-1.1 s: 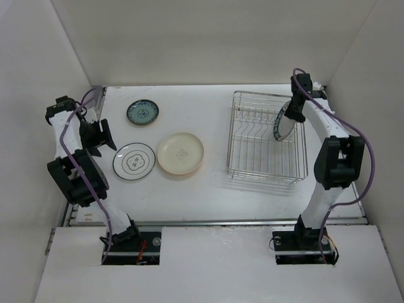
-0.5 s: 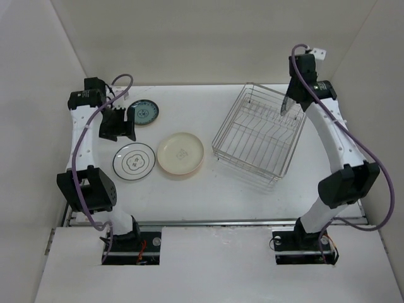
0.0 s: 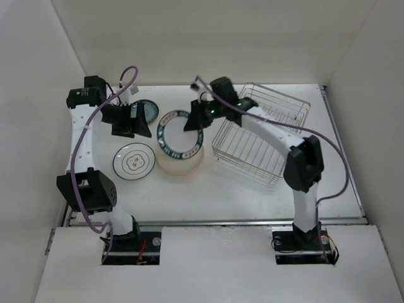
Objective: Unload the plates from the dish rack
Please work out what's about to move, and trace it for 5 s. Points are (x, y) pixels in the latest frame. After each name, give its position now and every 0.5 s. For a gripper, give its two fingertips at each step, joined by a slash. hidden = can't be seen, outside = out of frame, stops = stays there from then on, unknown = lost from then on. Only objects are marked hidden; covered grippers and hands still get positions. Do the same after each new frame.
white plate with green lettered rim: (180, 134) (164, 144) (163, 143) (129, 148) (131, 156) (133, 160) stops
robot's left gripper: (135, 136)/(151, 135) (139, 142)/(152, 142) (148, 145)/(149, 145) (115, 151)/(117, 150) (115, 160)/(123, 158) (110, 165)/(123, 162) stops
robot's right gripper: (185, 128)/(186, 127) (167, 139)/(167, 138) (165, 136)/(169, 134) (204, 104)/(211, 103) (227, 106)/(239, 107) (274, 119)/(289, 127) (301, 123)/(309, 130) (302, 132)/(303, 132) (299, 120)/(299, 120) (294, 122)/(294, 122) (290, 110)/(312, 108)

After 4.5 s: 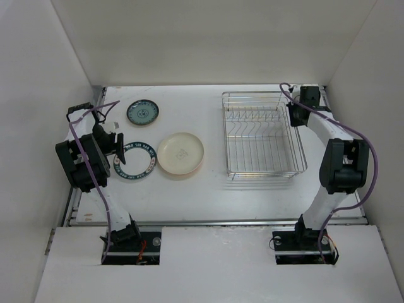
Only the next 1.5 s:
robot's left gripper: (111, 167)/(125, 163) (111, 167)/(125, 163) (99, 155)/(115, 152) (59, 144)/(81, 133)
robot's right gripper: (294, 122)/(294, 122) (290, 110)/(312, 108) (325, 86)/(347, 98) (342, 93)/(360, 111)

